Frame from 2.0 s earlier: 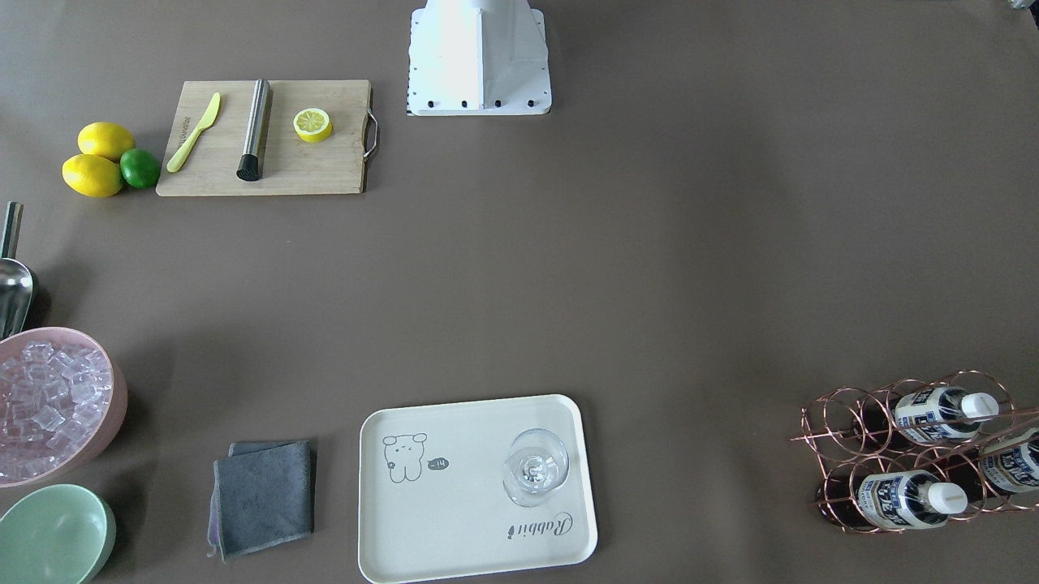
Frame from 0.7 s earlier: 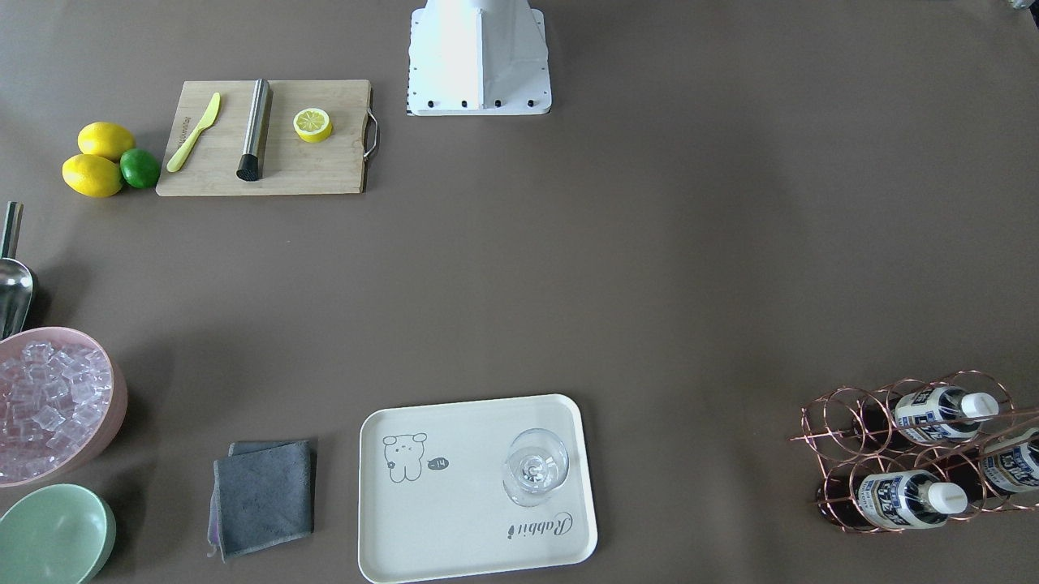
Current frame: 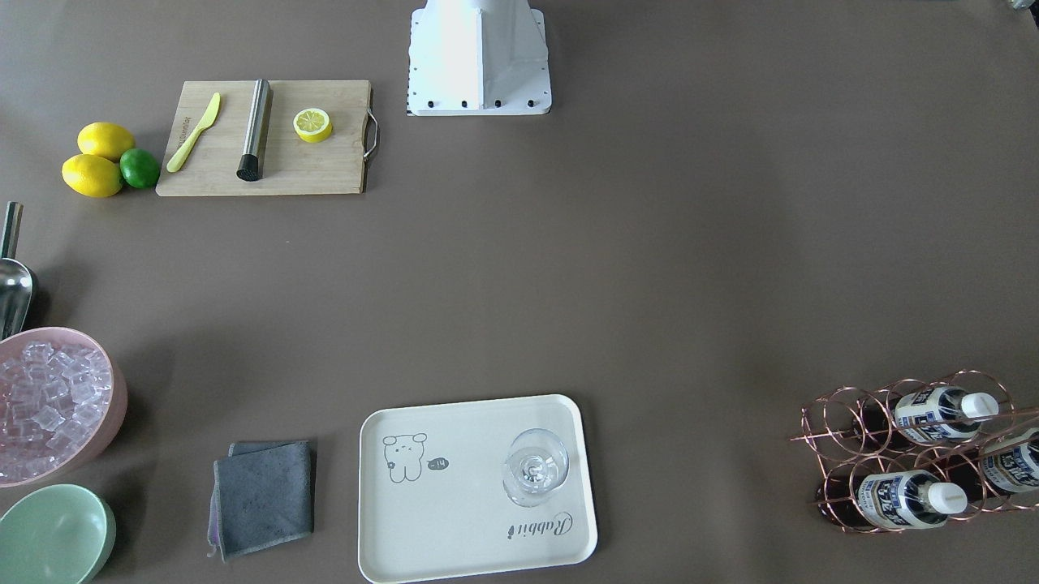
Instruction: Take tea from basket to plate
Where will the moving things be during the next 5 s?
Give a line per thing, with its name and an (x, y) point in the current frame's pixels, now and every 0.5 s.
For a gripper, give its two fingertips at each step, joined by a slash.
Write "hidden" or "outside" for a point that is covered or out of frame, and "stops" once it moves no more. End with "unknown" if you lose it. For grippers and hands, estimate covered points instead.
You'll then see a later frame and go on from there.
copper wire basket: (925, 453) (925, 453) (925, 453) (925, 453) (925, 453) (925, 453) (925, 453) (925, 453) (928, 445) (933, 429) (940, 411)
tea bottle: (890, 500) (890, 500) (890, 500) (890, 500) (890, 500) (890, 500) (890, 500) (890, 500) (893, 493) (902, 479) (922, 458)
tea bottle: (922, 417) (922, 417) (922, 417) (922, 417) (922, 417) (922, 417) (922, 417) (922, 417) (929, 409) (945, 393) (964, 372)
tea bottle: (1003, 467) (1003, 467) (1003, 467) (1003, 467) (1003, 467) (1003, 467) (1003, 467) (1003, 467) (1006, 464) (1012, 458) (1022, 446)
robot's left gripper: outside outside/(1028, 222) outside/(1001, 249) outside outside outside outside outside outside outside outside

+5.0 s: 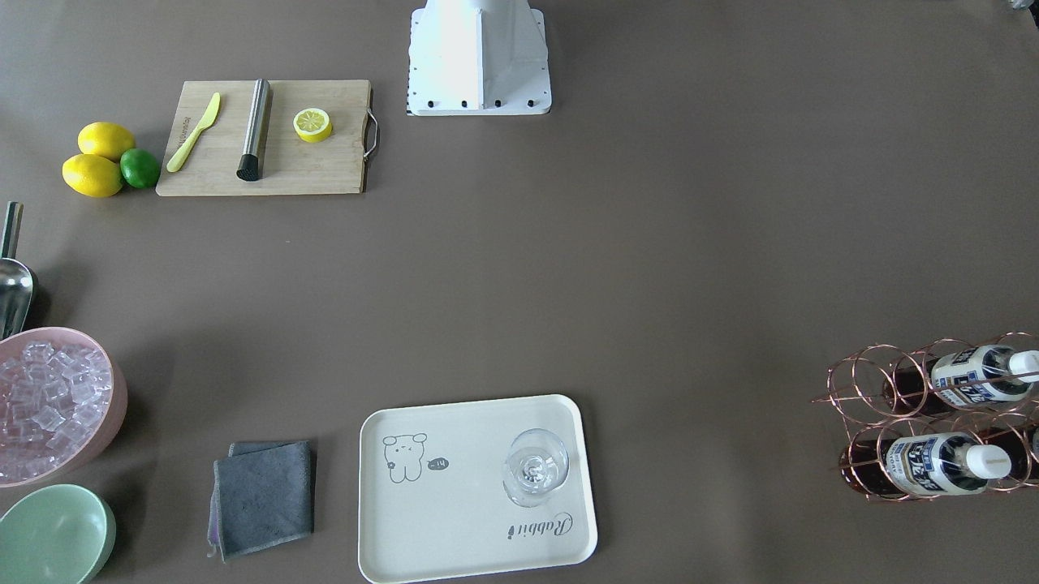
copper wire basket: (942, 417) (926, 350) (911, 284) (880, 237) (815, 233) (712, 229) (562, 225) (516, 219) (490, 214) (476, 211) (477, 211)
tea bottle: (924, 464) (901, 396) (879, 327) (842, 278) (772, 271) (663, 263) (505, 253) (459, 250) (436, 248) (422, 246) (421, 243)
tea bottle: (966, 378) (945, 310) (924, 241) (887, 194) (819, 190) (715, 190) (566, 194) (516, 188) (485, 181) (468, 176) (469, 175)
tea bottle: (1023, 453) (1014, 378) (1005, 304) (977, 252) (909, 250) (800, 249) (638, 251) (588, 238) (560, 223) (544, 214) (543, 214)
robot's left gripper: outside outside outside (995, 123)/(980, 106) (771, 101)/(763, 85) (604, 118)/(600, 103) (525, 133)/(522, 117) (480, 133)/(477, 118) (464, 135)/(462, 120) stops

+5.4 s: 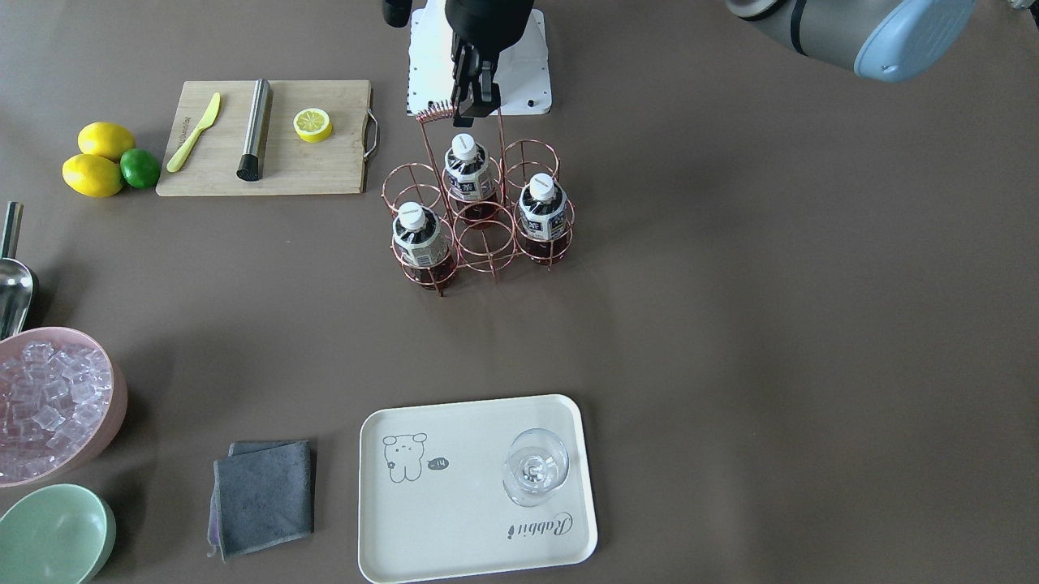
tea bottle: (420, 242) (421, 242) (422, 242) (422, 242) (418, 243) (399, 240) (403, 239) (409, 241) (399, 244) (405, 252) (403, 253)
tea bottle: (542, 214) (542, 214) (542, 214) (543, 215) (540, 218) (525, 228) (528, 227) (533, 224) (524, 230) stops
robot's right gripper: outside outside (50, 241)/outside (185, 227)/(113, 232) (320, 240)/(255, 231) (403, 242)/(340, 225) (438, 222)/(376, 208) (438, 221)/(380, 208) (426, 219)/(394, 212) (415, 224)/(391, 219) (412, 230)/(386, 224)

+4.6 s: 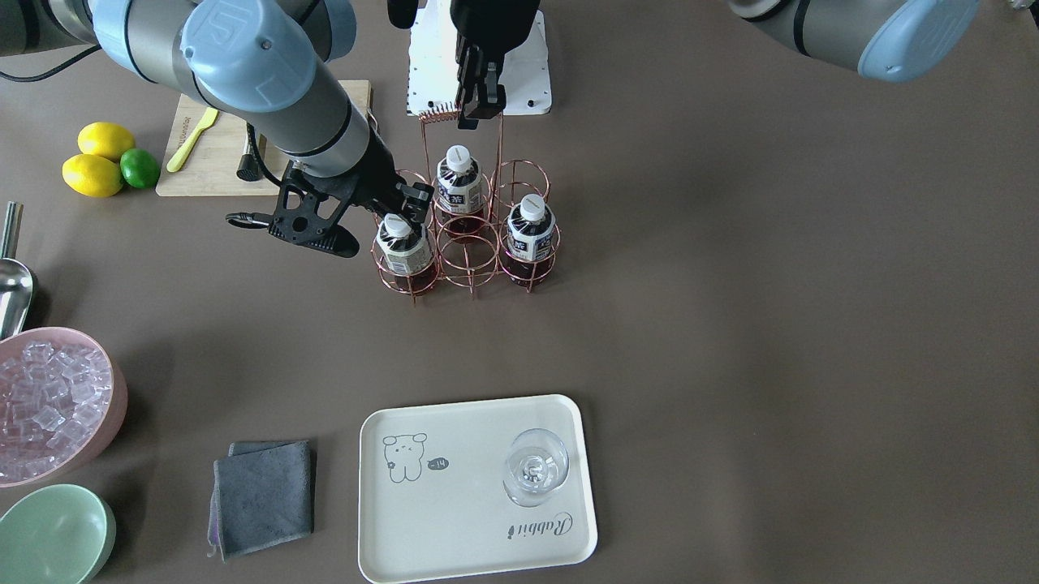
copper wire basket: (468, 219) (468, 217) (471, 217) (475, 216) (476, 218) (477, 221) (477, 224) (476, 229) (473, 230) (485, 234) (576, 260)
tea bottle: (406, 253) (403, 253) (409, 252) (416, 250) (417, 251) (417, 253) (416, 254) (400, 248) (378, 331) (362, 406) (384, 440)
tea bottle: (461, 188) (460, 187) (463, 187) (467, 187) (468, 189) (470, 192) (470, 195) (464, 201) (468, 200) (485, 203) (573, 223)
tea bottle: (528, 237) (529, 234) (533, 234) (538, 235) (540, 238) (541, 242) (542, 245) (539, 244) (540, 249) (557, 255) (659, 267)
robot's left gripper: (467, 135)/(465, 120) (468, 136)/(466, 122) (471, 138)/(469, 123) (474, 140)/(472, 126) (478, 143)/(475, 128) (480, 146)/(477, 132) (481, 149)/(478, 135) (481, 151)/(479, 137) (485, 152)/(482, 137) (510, 149)/(507, 135) (601, 156)/(593, 141)
robot's right gripper: (414, 225)/(390, 219) (412, 230)/(386, 224) (413, 229)/(388, 223) (421, 227)/(390, 220) (427, 227)/(387, 218) (424, 225)/(395, 218) (416, 225)/(392, 220) (390, 216)/(365, 208) (360, 278)/(333, 268) (349, 415)/(322, 403) (369, 464)/(341, 455)

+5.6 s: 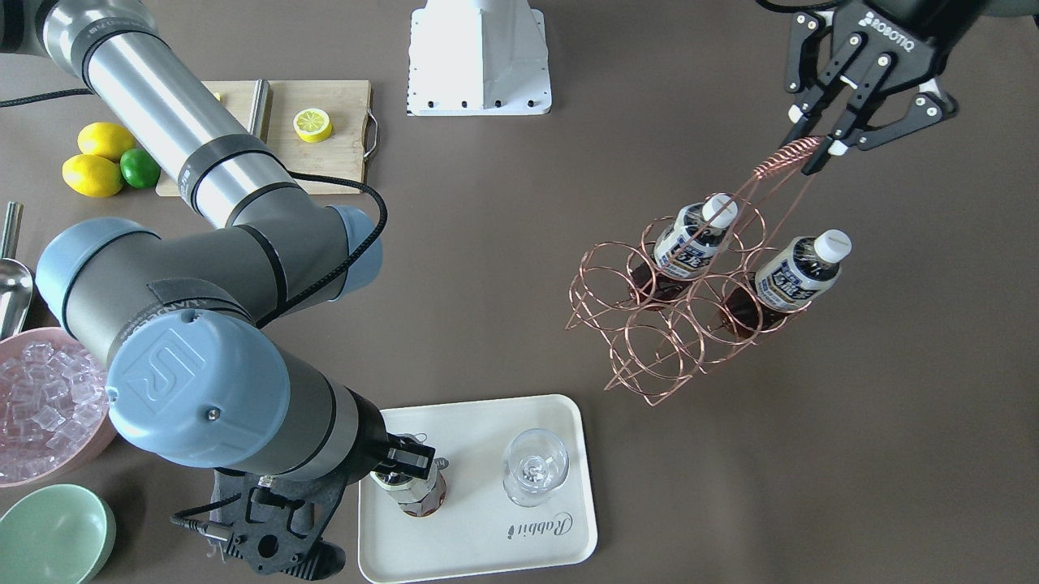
copper wire basket: (690, 292) (824, 327) (909, 366) (916, 409) (923, 453) (916, 466) (902, 466) (889, 466) (885, 468) stops
tea bottle: (683, 248) (820, 286) (910, 326) (927, 371) (945, 415) (935, 429) (914, 430) (894, 431) (884, 427) (874, 423) (870, 422)
tea bottle: (786, 282) (920, 315) (1003, 360) (1006, 426) (1009, 492) (1001, 511) (989, 510) (977, 509) (970, 505) (964, 500) (961, 498)
robot's left gripper: (819, 179)/(800, 164) (1006, 219)/(981, 205) outside outside outside outside outside outside outside/(1032, 421) outside/(1025, 394) outside
robot's right gripper: (412, 462)/(384, 455) (432, 452)/(393, 443) (469, 422)/(389, 409) (367, 346)/(282, 345) (110, 286)/(26, 299) outside outside outside outside outside outside

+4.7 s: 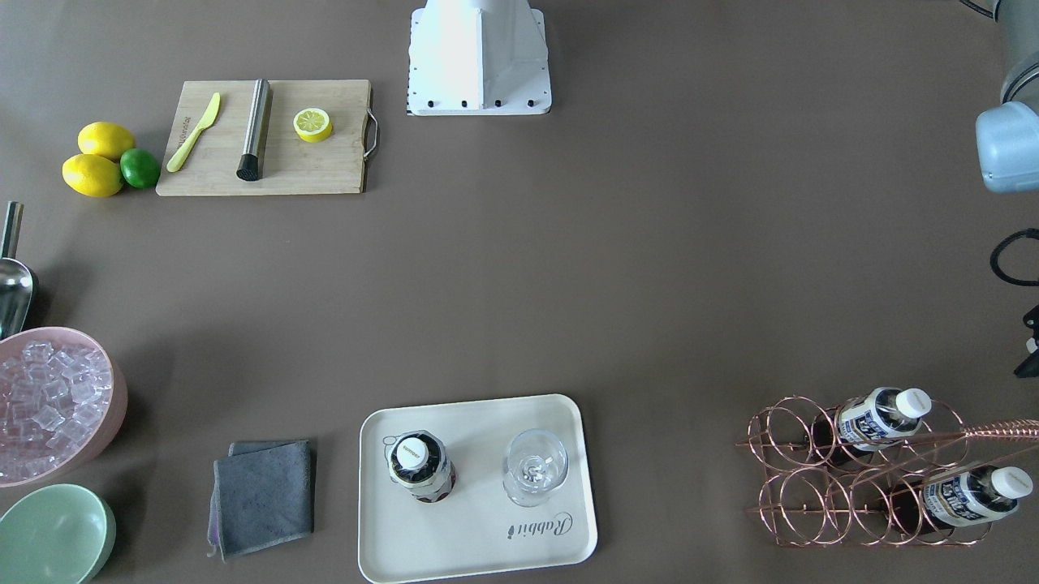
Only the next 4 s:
robot's left gripper: outside/(1032, 383) outside outside outside outside outside outside stops

